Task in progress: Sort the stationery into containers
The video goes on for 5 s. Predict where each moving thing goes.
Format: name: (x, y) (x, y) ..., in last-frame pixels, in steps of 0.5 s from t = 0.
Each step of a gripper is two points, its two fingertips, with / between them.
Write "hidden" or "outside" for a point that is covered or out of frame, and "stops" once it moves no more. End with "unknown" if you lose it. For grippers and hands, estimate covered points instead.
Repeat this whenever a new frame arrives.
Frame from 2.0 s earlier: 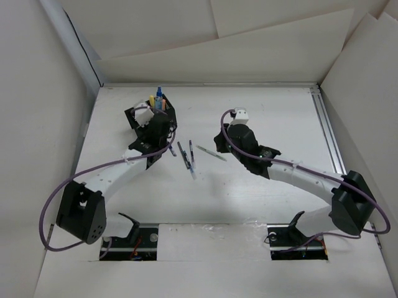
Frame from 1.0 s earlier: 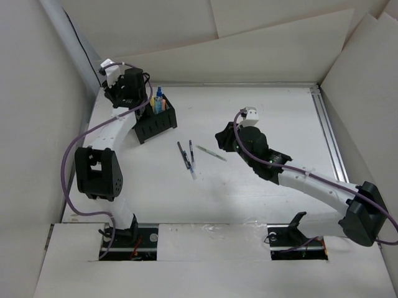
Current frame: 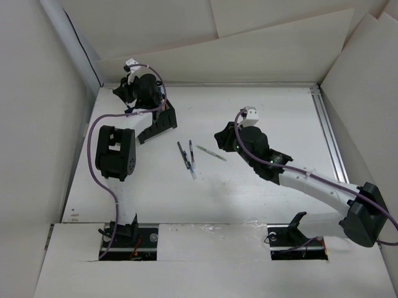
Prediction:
dark grey pen: (183, 155) (183, 155) (183, 155) (183, 155) (183, 155) (183, 155) (183, 155) (184, 155) (178, 151) (156, 126) (129, 105)
robot's left gripper: (114, 91)/(115, 90) (126, 100)/(128, 99) (119, 98)/(126, 95) (116, 70)/(129, 59) (173, 140)/(177, 139) (176, 145)/(182, 143) (176, 144)/(181, 142) (178, 143)/(179, 142) (171, 137)/(173, 136) (139, 95)/(141, 94) (99, 90)/(100, 88)

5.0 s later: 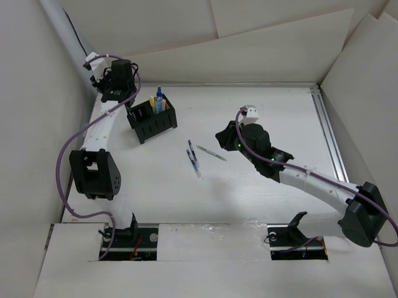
dark grey pen: (128, 104) (139, 106) (143, 108) (147, 110) (147, 112) hidden (136, 116) stops
robot's left gripper: (99, 90)/(100, 88) (107, 90)/(109, 89) (112, 91)/(113, 90) (116, 95)/(117, 94) (117, 96)/(119, 95) (121, 85)/(125, 82) (187, 121)/(189, 120) (191, 146)/(194, 145) (187, 150)/(190, 149) (186, 154)/(190, 152) (186, 152)/(187, 152)

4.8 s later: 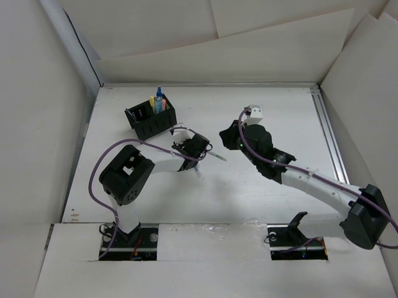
blue pen with clear cap: (193, 163) (188, 163) (170, 134) (144, 115) (145, 110) hidden hidden hidden hidden (134, 118) (134, 118)
robot's left gripper: (186, 153)/(189, 151) (180, 153)/(182, 152) (156, 122)/(158, 121) (119, 94)/(120, 93) (115, 94)/(116, 93) (117, 94)/(118, 93) (119, 94)/(121, 93) (120, 96)/(122, 94) (118, 94)/(121, 91) (176, 101)/(177, 100) (188, 142)/(192, 141)

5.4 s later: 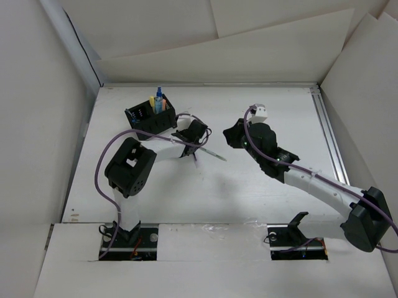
purple pen with clear cap: (193, 154) (192, 154) (172, 133) (159, 120) hidden hidden hidden hidden hidden (137, 115) (137, 115)
robot's left gripper: (188, 145)/(192, 143) (186, 141)/(188, 140) (179, 132)/(181, 131) (129, 91)/(131, 90) (116, 93)/(117, 92) (115, 89)/(117, 88) (121, 91)/(123, 89) (121, 93)/(125, 90) (172, 87)/(173, 86) (199, 146)/(205, 143) (199, 152)/(205, 149)
robot's right gripper: (224, 131)/(226, 131) (224, 131)/(226, 131) (224, 131)/(226, 131) (223, 131)/(225, 131) (221, 133)/(223, 133) (219, 136)/(221, 136) (219, 137)/(221, 137) (218, 137)/(222, 137) (221, 135)/(221, 135) (233, 127)/(233, 127) (230, 129)/(231, 129)

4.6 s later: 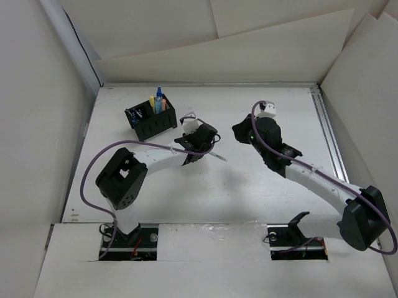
pale green pen: (211, 153) (211, 153) (211, 153) (212, 152) (201, 150) (177, 121) hidden hidden hidden hidden hidden
robot's left gripper: (200, 146)/(206, 143) (199, 151)/(205, 149) (198, 147)/(203, 144) (199, 144)/(202, 142) (197, 144)/(199, 143) (185, 121)/(187, 120) (117, 86)/(119, 84) (112, 91)/(114, 90) (118, 89)/(120, 88) (121, 93)/(123, 92) (113, 91)/(122, 82)
robot's right gripper: (233, 127)/(234, 127) (229, 129)/(231, 129) (228, 129)/(231, 130) (228, 129)/(231, 130) (228, 129)/(231, 130) (228, 129)/(231, 130) (227, 130)/(230, 130) (224, 131)/(227, 131) stops

